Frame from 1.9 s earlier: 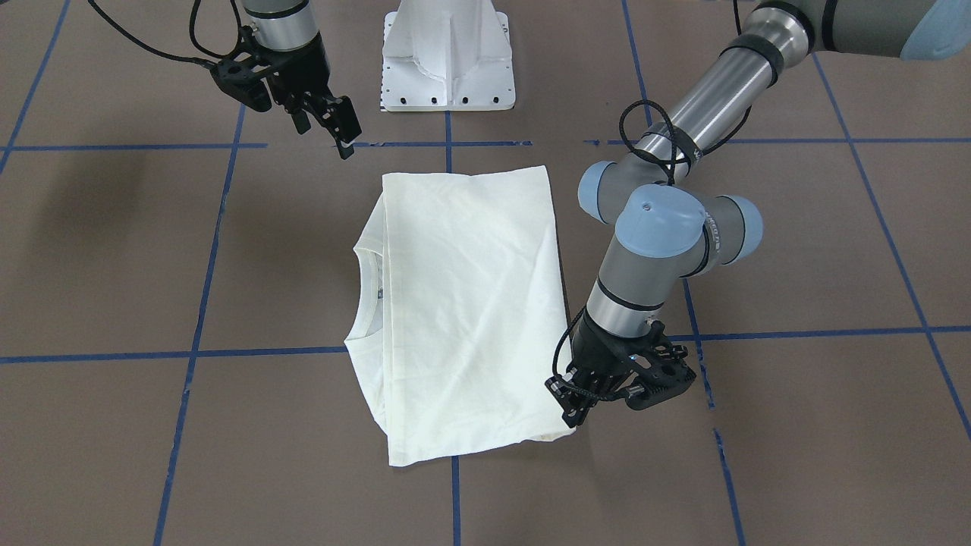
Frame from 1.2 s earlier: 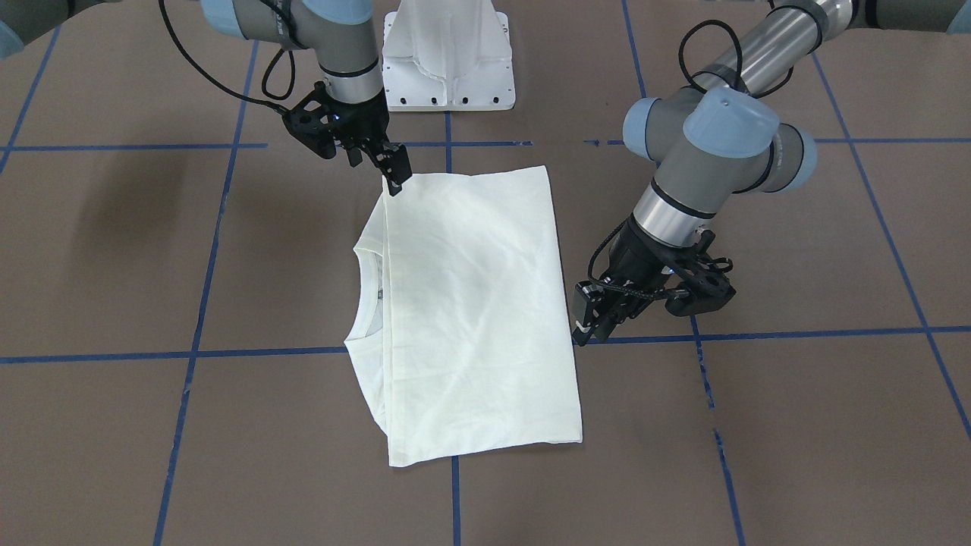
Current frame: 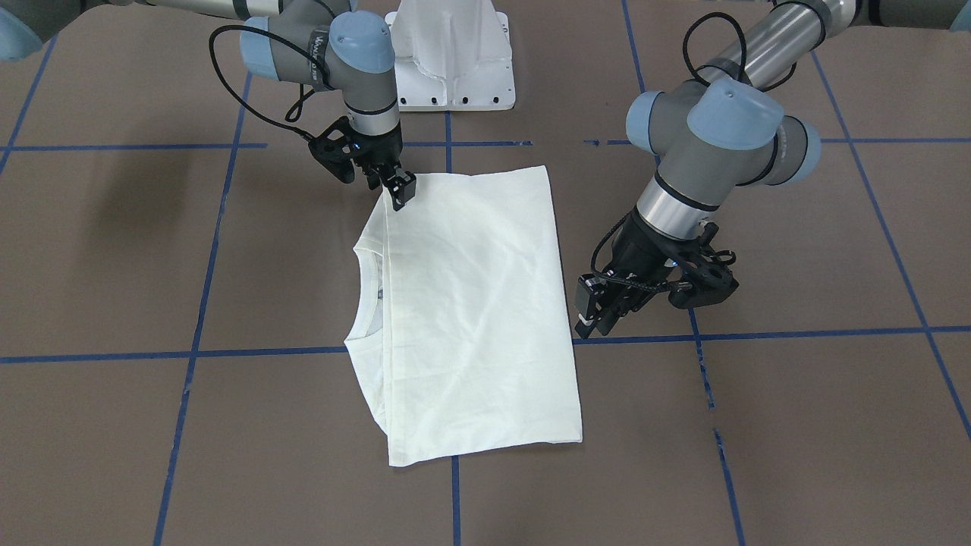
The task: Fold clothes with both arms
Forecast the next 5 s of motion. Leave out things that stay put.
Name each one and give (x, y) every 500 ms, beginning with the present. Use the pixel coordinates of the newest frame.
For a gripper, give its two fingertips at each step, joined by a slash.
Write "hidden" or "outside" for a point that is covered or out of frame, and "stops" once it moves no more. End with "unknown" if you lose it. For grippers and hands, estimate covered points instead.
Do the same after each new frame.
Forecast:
white T-shirt: (463, 314) (463, 313) (463, 313) (463, 311) (461, 310) (460, 310) (460, 309) (460, 308) (457, 304) (453, 296) (449, 290)
robot's left gripper: (599, 333)/(580, 336) (599, 333)/(580, 337) (600, 333)/(581, 337) (592, 285)/(574, 287) (561, 220)/(538, 224) (555, 204)/(533, 210) (551, 192)/(530, 199) (537, 178)/(529, 180) (533, 173)/(532, 173) (520, 139)/(519, 139) (526, 177)/(526, 178)
robot's right gripper: (398, 208)/(376, 189) (392, 204)/(381, 195) (389, 197)/(388, 196) (389, 185)/(387, 184) (387, 184)/(386, 183) (385, 185)/(384, 184) (384, 184)/(383, 183) (384, 184)/(383, 183) (382, 184)/(381, 183) (366, 159)/(365, 158) (353, 193)/(351, 192)

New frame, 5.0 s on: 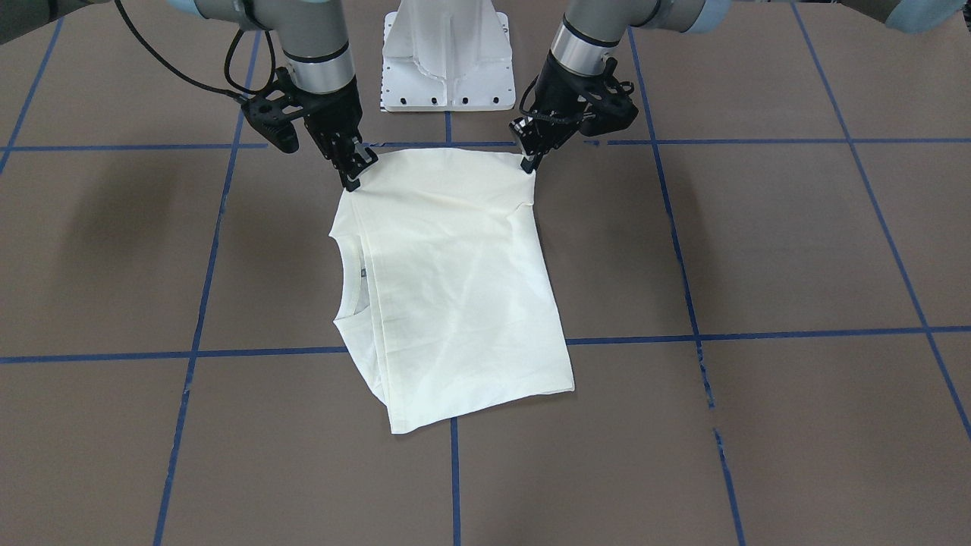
white T-shirt: (449, 288) (455, 315) (458, 335) (456, 344) (454, 352) stops
robot's left gripper: (527, 172)/(526, 173) (542, 240)/(542, 240) (551, 306)/(550, 306) (599, 385)/(582, 389) (614, 390)/(579, 395) (588, 339)/(559, 340) (555, 307)/(555, 307) (548, 299)/(548, 299) (539, 304)/(539, 304) (522, 297)/(522, 297) (523, 279)/(523, 279)
robot's right gripper: (353, 189)/(352, 188) (369, 273)/(368, 271) (379, 343)/(377, 342) (374, 418)/(363, 412) (387, 438)/(343, 416) (420, 408)/(385, 388) (409, 392)/(409, 392) (404, 395)/(404, 395) (405, 395)/(405, 395) stops

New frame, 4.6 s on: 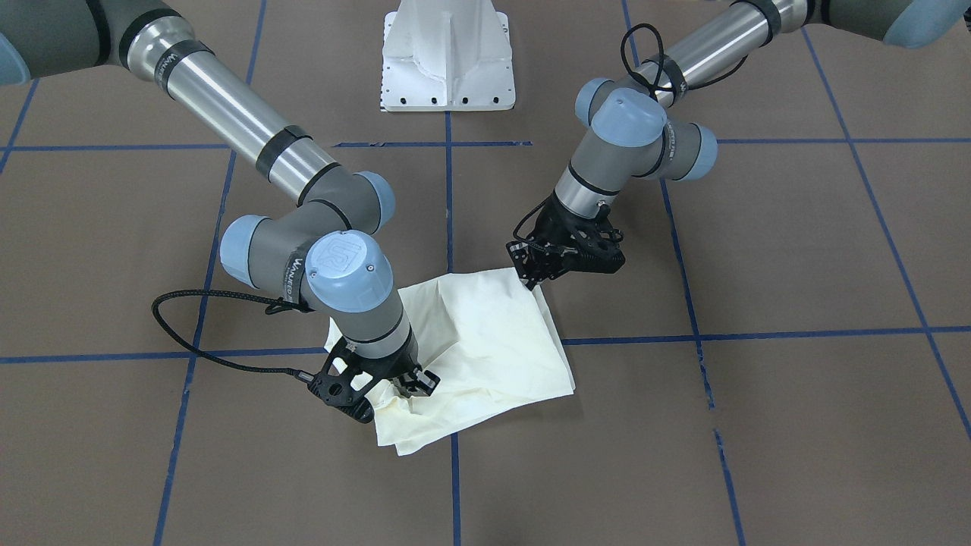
robot's left gripper: (520, 295)/(520, 295) (523, 277)/(523, 277) (512, 243)/(512, 243) (521, 235)/(521, 235) (517, 267)/(517, 267) (525, 286)/(524, 286) (517, 286)/(517, 286) (500, 259)/(500, 259) (495, 230)/(495, 230) (501, 238)/(501, 238) (499, 272)/(499, 272)

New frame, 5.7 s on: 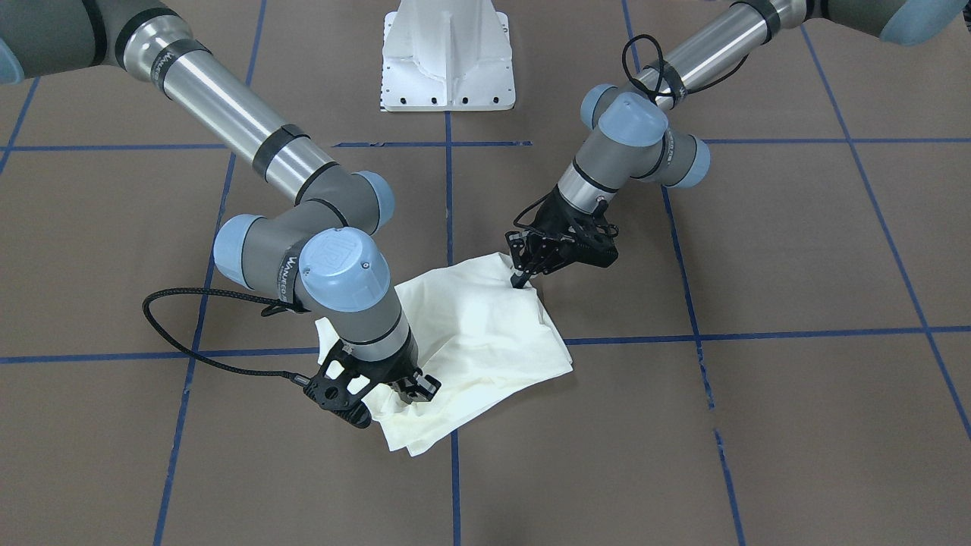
robot's left gripper: (513, 288)/(513, 288) (509, 278)/(509, 278) (501, 241)/(501, 241) (567, 229)/(565, 228) (782, 275)/(754, 265) outside/(934, 277) outside outside outside stops
robot's right gripper: (410, 397)/(410, 397) (410, 399)/(410, 399) (405, 403)/(405, 403) (313, 409)/(300, 401) (93, 389)/(49, 370) outside outside outside outside outside outside

